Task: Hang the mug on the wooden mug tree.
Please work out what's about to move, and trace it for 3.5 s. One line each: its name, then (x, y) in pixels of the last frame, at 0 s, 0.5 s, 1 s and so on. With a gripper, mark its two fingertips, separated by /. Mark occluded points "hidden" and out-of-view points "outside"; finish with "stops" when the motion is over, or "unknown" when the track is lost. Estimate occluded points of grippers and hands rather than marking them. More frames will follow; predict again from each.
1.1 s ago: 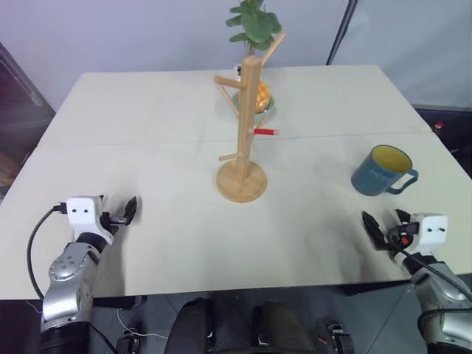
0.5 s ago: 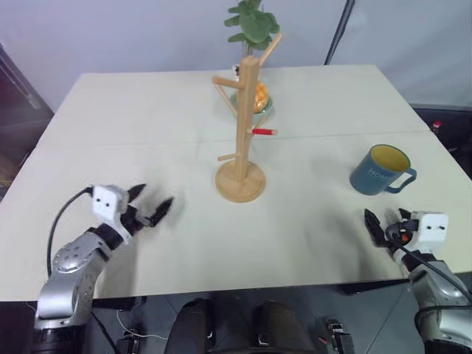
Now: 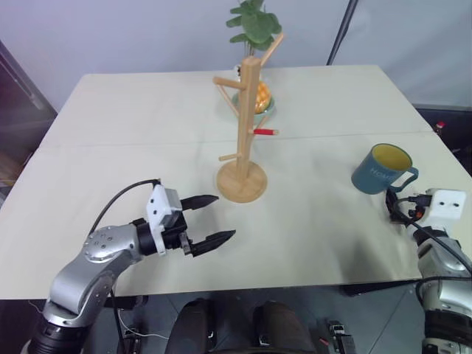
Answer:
blue mug with yellow interior: (383, 170) (383, 169) (383, 169) (343, 166) (293, 159) (263, 154) (257, 158) (257, 161)
left gripper: (219, 198)/(236, 231) (223, 197)/(240, 231) (224, 197)/(241, 232) (210, 186)/(228, 218) (192, 171)/(212, 200) (186, 162)/(206, 191) (186, 160)/(207, 189) (151, 163)/(177, 177)
right gripper: (389, 187)/(410, 196) (393, 186)/(408, 189) (395, 183)/(406, 180) (359, 164)/(365, 159) (311, 141)/(316, 135) (278, 129)/(281, 122) (274, 126)/(283, 106) (309, 141)/(327, 127)

